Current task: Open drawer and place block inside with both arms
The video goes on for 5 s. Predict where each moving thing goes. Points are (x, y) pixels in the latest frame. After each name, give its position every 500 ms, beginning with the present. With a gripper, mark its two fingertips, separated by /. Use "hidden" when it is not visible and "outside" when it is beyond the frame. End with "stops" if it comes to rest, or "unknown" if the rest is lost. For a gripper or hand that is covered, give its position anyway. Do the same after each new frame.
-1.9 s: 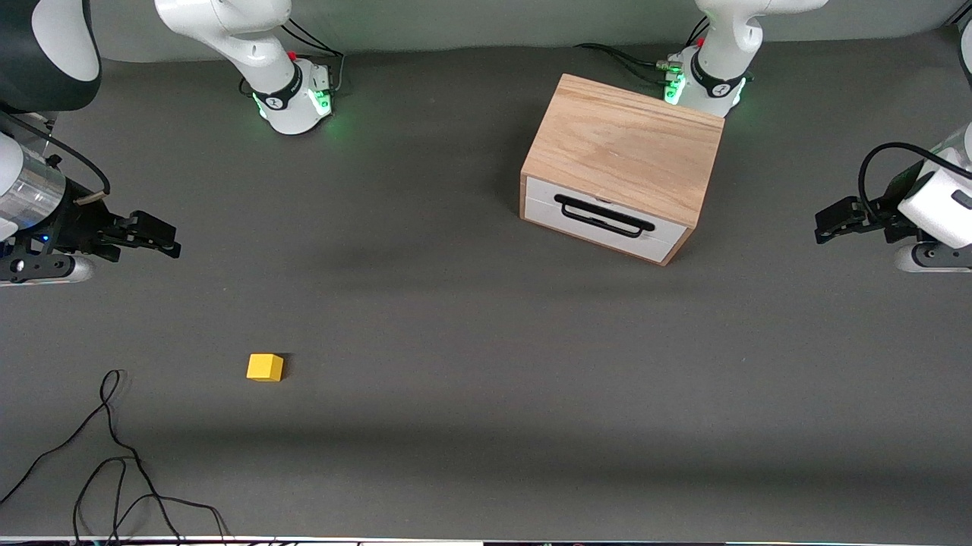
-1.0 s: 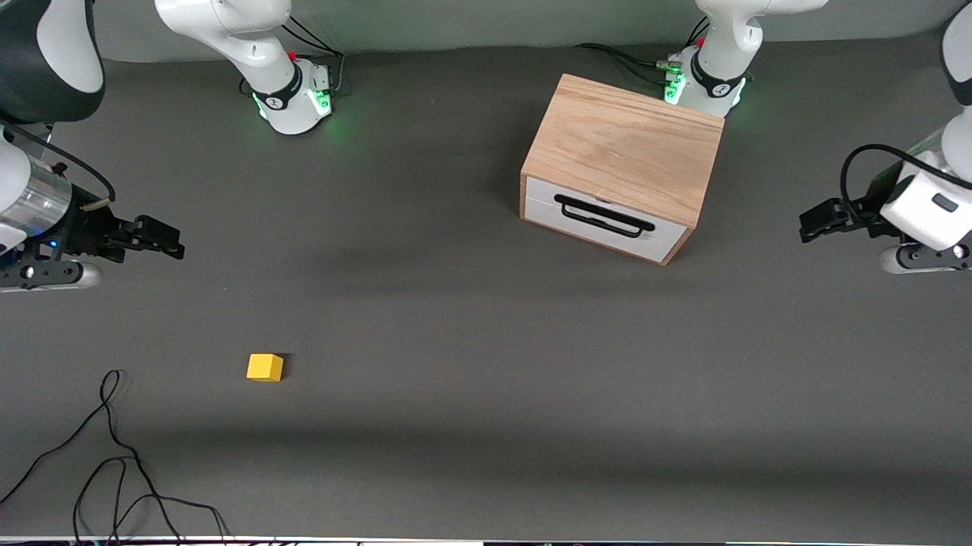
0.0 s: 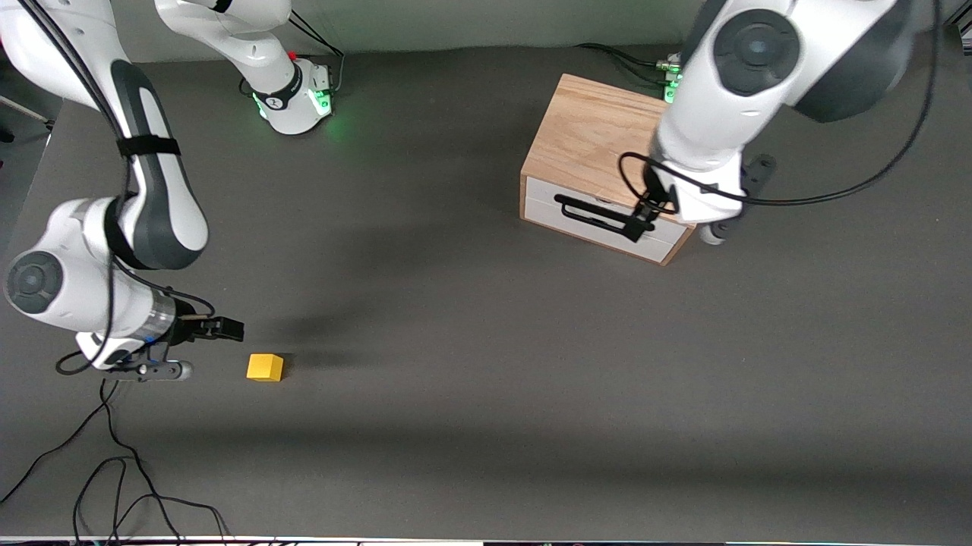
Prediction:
white-fronted wooden drawer: (617, 190) (617, 190) (617, 190) (617, 190) (617, 190) (617, 190) (617, 190) (613, 198) (607, 211) (600, 227) (594, 241)
robot's left gripper: (634, 232)/(666, 189) (600, 228)/(621, 181) (593, 221)/(611, 174) (593, 243)/(609, 200) (590, 254)/(606, 213) (589, 258)/(604, 218) (586, 264)/(601, 224) (583, 272)/(598, 233) (573, 296)/(588, 256) (566, 312)/(581, 271) (559, 331)/(574, 290)
robot's right gripper: (195, 336)/(239, 336) (218, 354)/(259, 354) (223, 360)/(264, 360) (227, 363)/(267, 363) stops

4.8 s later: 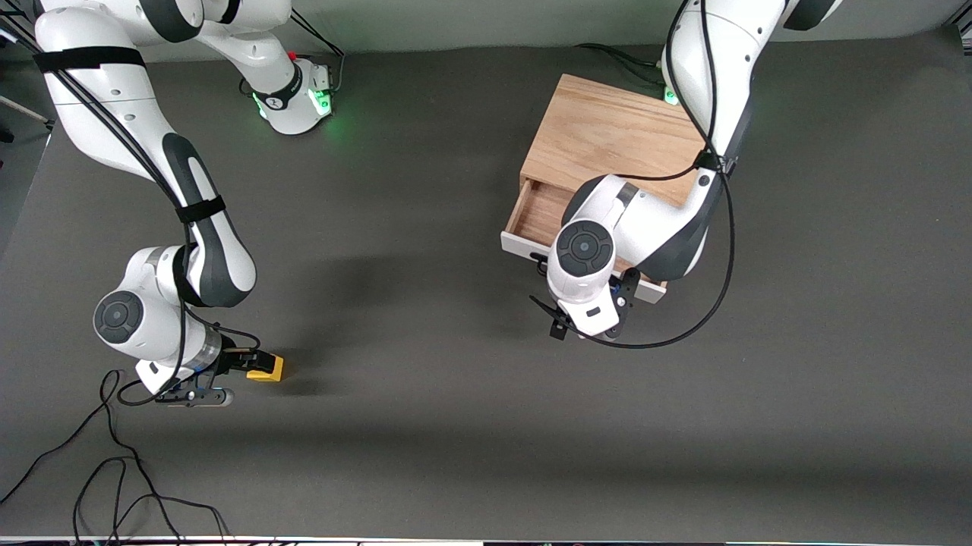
yellow block: (266, 367) (266, 367) (266, 367) (266, 367) (263, 366) (254, 362) (246, 359) (266, 334) (359, 274) (498, 233) (535, 235)
robot's left gripper: (562, 325)/(577, 284) (553, 344)/(568, 303) (565, 362)/(582, 319) (659, 351)/(689, 307) (759, 293)/(815, 268) (827, 253)/(893, 247) (830, 250)/(896, 247) (831, 240)/(897, 239) stops
robot's right gripper: (229, 369)/(269, 369) (228, 369)/(269, 369) (234, 369)/(274, 368) (245, 369)/(277, 369) (254, 371)/(277, 370) (250, 377)/(274, 376) (242, 371)/(266, 370) (235, 343)/(264, 343) (350, 270)/(381, 273) (490, 234)/(520, 239) (545, 230)/(572, 234)

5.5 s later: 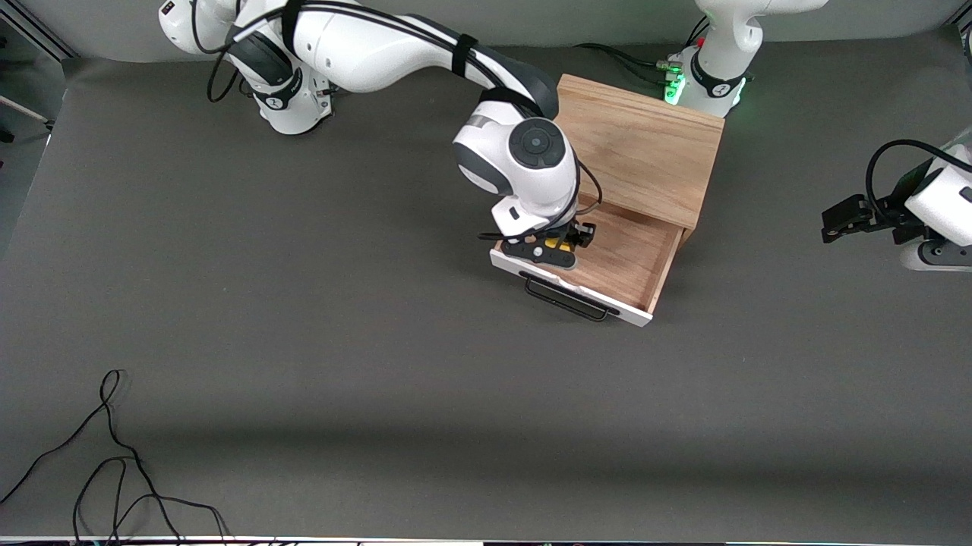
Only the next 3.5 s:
robot's right gripper: (546, 241)/(571, 247) (547, 246)/(575, 251) (547, 237)/(591, 246) (486, 253)/(535, 270) (323, 292)/(373, 312) (175, 309)/(226, 321) (108, 290)/(157, 297) (122, 282)/(175, 285)

